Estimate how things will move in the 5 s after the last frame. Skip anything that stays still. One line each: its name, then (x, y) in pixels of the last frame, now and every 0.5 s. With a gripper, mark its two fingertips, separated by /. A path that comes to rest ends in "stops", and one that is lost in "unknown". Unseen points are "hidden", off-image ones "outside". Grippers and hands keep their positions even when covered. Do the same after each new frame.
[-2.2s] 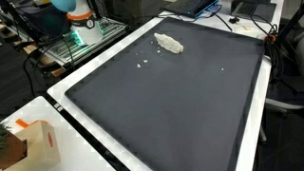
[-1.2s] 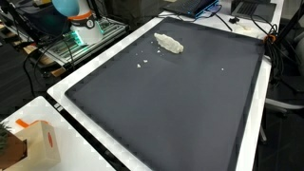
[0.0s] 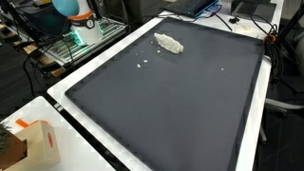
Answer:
blue plastic scoop: (66, 3) (66, 3) (66, 3) (67, 4) (105, 10) (144, 18) (154, 22) (156, 27) (157, 31) (158, 32) (157, 34)
gripper: outside outside outside outside outside (134, 12)/outside (145, 21)/(144, 8) (148, 29)/(147, 16) (149, 32)/(149, 20) (150, 33)/(151, 20) (151, 34)/(153, 22)

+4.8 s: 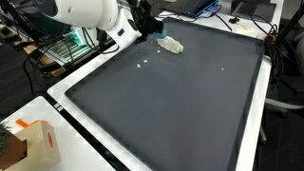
blue plastic scoop: (159, 33) (154, 37) (148, 38) (142, 41) (138, 45) (141, 49) (142, 48) (141, 44) (142, 41) (146, 40) (149, 38)
gripper: (150, 33)/(152, 21) (147, 35)/(150, 24) (144, 33)/(147, 23) (141, 33)/(145, 25) (138, 35)/(143, 30) (144, 36)/(150, 35) (145, 36)/(150, 34) (144, 31)/(150, 32) (148, 27)/(154, 30) (152, 27)/(158, 31) (156, 25)/(161, 31)

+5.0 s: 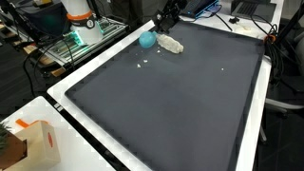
blue plastic scoop: (149, 38) (153, 39) (156, 38) (159, 37) (162, 34) (165, 31) (168, 26) (171, 20) (171, 16) (171, 13) (171, 12)
gripper: (156, 25)/(161, 31) (160, 27)/(164, 32) (163, 25)/(165, 30) (167, 23)/(169, 28) (169, 21)/(170, 24) (169, 16)/(171, 18) (171, 10)/(172, 10) (171, 5)/(172, 3) (170, 2)/outside outside outside

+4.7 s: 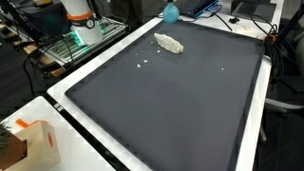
blue plastic scoop: (171, 12) (171, 12) (171, 12) (174, 12) (178, 12) (181, 15) (183, 27) (179, 35) (178, 40) (177, 42) (178, 44)
gripper: outside (169, 0)/outside (169, 0)/outside (172, 2)/outside (173, 7)/outside (175, 15)/(173, 2) (175, 31)/(175, 19) (171, 38)/(172, 27) (168, 44)/(171, 34) (168, 47)/(172, 38) (170, 50)/(173, 41)

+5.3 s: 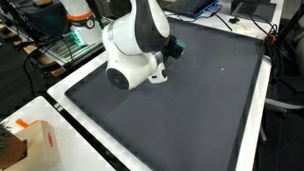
blue plastic scoop: (178, 45) (177, 46) (177, 46) (177, 47) hidden hidden hidden hidden hidden (172, 16) (167, 14)
gripper: (170, 51)/(174, 42) (170, 52)/(173, 42) (169, 52)/(172, 43) (169, 52)/(173, 43) (170, 52)/(174, 42) (171, 50)/(175, 41) (172, 47)/(176, 38) (175, 38)/(178, 27) (174, 23)/(177, 11) (169, 10)/outside (164, 5)/outside

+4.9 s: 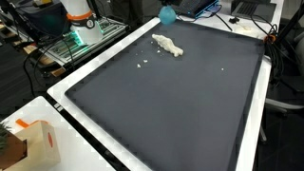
blue plastic scoop: (167, 14) (167, 14) (166, 15) (164, 19) (159, 31) (151, 39) (149, 43) (146, 43) (147, 42) (150, 41) (155, 40)
gripper: (164, 5)/outside (163, 1)/outside (163, 0)/outside (163, 2)/outside (159, 16)/(168, 15) (154, 24)/(162, 27) (154, 29)/(162, 33) (152, 29)/(159, 34) (154, 28)/(160, 33) (158, 28)/(162, 32) (163, 28)/(165, 31)

